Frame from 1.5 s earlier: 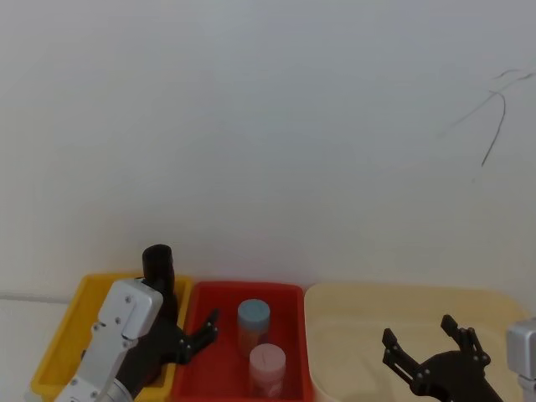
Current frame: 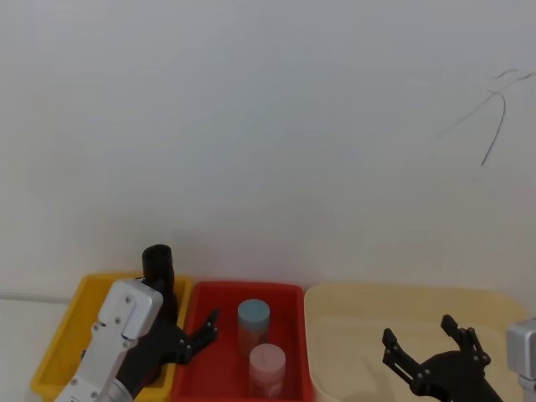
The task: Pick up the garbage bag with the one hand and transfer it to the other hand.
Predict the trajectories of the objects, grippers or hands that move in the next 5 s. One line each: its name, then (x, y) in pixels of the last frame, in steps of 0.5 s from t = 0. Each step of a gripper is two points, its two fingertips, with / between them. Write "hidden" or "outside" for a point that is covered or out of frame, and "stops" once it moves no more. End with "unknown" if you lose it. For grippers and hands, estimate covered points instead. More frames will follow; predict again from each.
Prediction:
black garbage bag roll: (140, 332) (140, 332) (140, 332) (140, 332) (140, 332) (140, 332) (140, 332) (140, 332) (139, 331) (142, 328) (164, 305)
robot's left gripper: (163, 284)/(215, 313) (163, 283)/(215, 313) (167, 285)/(217, 316) (142, 296)/(192, 326) (125, 301)/(174, 327) (117, 308)/(165, 329) (115, 305)/(164, 324) (117, 292)/(165, 309) (128, 290)/(159, 300) (136, 289)/(156, 297) (163, 266)/(180, 275)
robot's right gripper: (386, 332)/(442, 317) (386, 332)/(442, 317) (386, 332)/(442, 317) (386, 332)/(442, 317) (386, 332)/(442, 317) (386, 332)/(442, 317) (386, 332)/(442, 317) (386, 332)/(442, 317) (386, 332)/(442, 317) (384, 332)/(440, 317) (365, 335)/(417, 310)

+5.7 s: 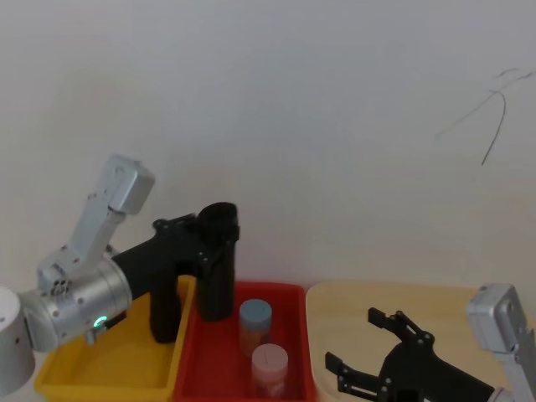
black garbage bag roll: (217, 261) (261, 262) (293, 278) (305, 285) (319, 291) (325, 293) (329, 294) (333, 291) (348, 283) (376, 276) (399, 272)
robot's left gripper: (222, 217)/(238, 230) (271, 214)/(284, 229) (307, 231)/(318, 249) (317, 238)/(328, 257) (332, 243)/(343, 263) (346, 249)/(357, 269) (353, 248)/(364, 267) (355, 245)/(368, 266) (348, 235)/(374, 277) (311, 220)/(345, 265) (262, 219)/(302, 254)
robot's right gripper: (325, 358)/(366, 314) (298, 382)/(328, 326) (296, 381)/(321, 323) (314, 380)/(338, 324) (314, 372)/(339, 316) (300, 351)/(326, 296) (289, 333)/(314, 285) (291, 318)/(306, 291) (307, 306)/(323, 281) (340, 299)/(357, 277) (367, 290)/(386, 273)

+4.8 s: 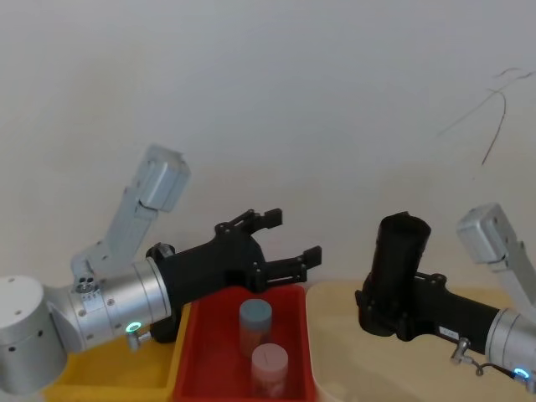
black garbage bag roll: (393, 274) (406, 305) (420, 360) (432, 365) stops
robot's left gripper: (280, 215)/(318, 254) (241, 228)/(283, 259) (225, 237)/(268, 265) (220, 240)/(263, 267) (218, 240)/(262, 268) (210, 243)/(254, 268) (202, 242)/(246, 266) stops
robot's right gripper: (357, 294)/(376, 275) (374, 288)/(396, 270) (373, 294)/(410, 265) (357, 299)/(394, 266) (309, 321)/(340, 282) (263, 340)/(293, 301) (256, 339)/(287, 303) (251, 352)/(279, 312) (248, 357)/(275, 316) (242, 359)/(268, 318) (236, 374)/(261, 331)

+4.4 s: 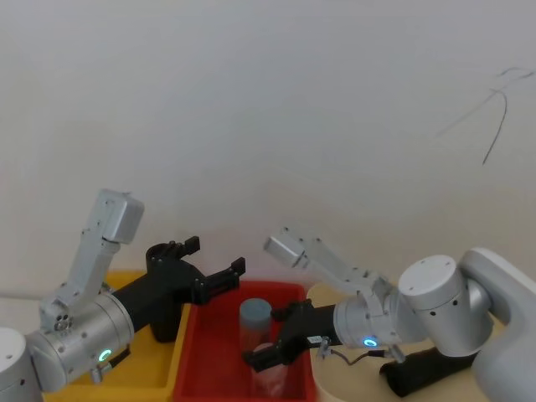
pink-lidded toothpick jar: (270, 371) (270, 371) (270, 371) (270, 371) (269, 371) (269, 368) (279, 334) (324, 299) (377, 265) (381, 274) (353, 313)
robot's right gripper: (243, 358)/(270, 317) (236, 371)/(261, 328) (239, 379)/(264, 336) (245, 382)/(268, 340) (252, 385)/(274, 346) (256, 380)/(272, 352) (263, 341)/(283, 316) (308, 269)/(333, 249) (370, 244)/(399, 226) (372, 274)/(399, 256) (352, 299)/(389, 272)

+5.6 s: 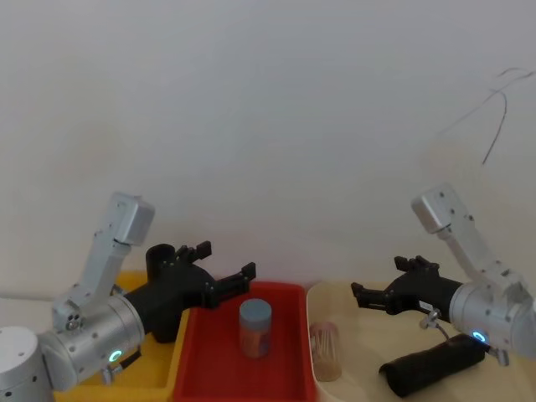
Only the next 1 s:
robot's left gripper: (211, 247)/(253, 270) (224, 253)/(265, 274) (228, 254)/(269, 275)
robot's right gripper: (353, 287)/(394, 261) (364, 261)/(412, 239) (377, 248)/(430, 230)

